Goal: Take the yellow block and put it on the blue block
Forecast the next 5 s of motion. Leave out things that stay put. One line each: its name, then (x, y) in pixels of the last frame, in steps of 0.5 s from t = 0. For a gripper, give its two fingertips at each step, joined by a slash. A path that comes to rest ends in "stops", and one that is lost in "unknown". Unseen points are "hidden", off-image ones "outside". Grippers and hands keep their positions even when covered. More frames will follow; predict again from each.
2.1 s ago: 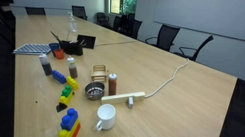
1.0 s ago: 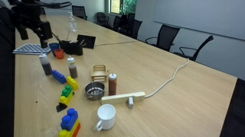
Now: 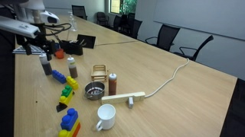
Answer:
gripper: (50, 60)/(31, 55) (57, 66)/(39, 64) (60, 67)/(42, 67) (66, 69)/(49, 70) (69, 69)/(53, 71) (70, 76)/(55, 79) (77, 75)/(63, 81) (80, 75)/(67, 81) (78, 77)/(66, 82) (77, 79)/(68, 83) (76, 81)/(72, 83)

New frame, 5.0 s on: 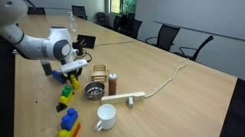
yellow block: (75, 82) (73, 80) (71, 74) (67, 69) (62, 67) (58, 68) (58, 70) (59, 71) (59, 72) stops
gripper: (76, 81)/(72, 83) (74, 79)/(69, 80) (74, 73)/(69, 75) (71, 68)/(66, 69) (63, 66)/(58, 67) (59, 67)/(54, 69) (61, 69)/(56, 71) (60, 69)/(56, 71) (60, 71)/(55, 74) stops

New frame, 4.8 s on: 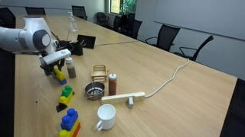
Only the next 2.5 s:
yellow block: (59, 74) (59, 74) (58, 75) (55, 76) stops
gripper: (60, 72)/(56, 75) (60, 73)/(56, 75) (60, 73)/(55, 75) (60, 79)/(48, 83) (62, 77)/(48, 82) (66, 66)/(51, 71)

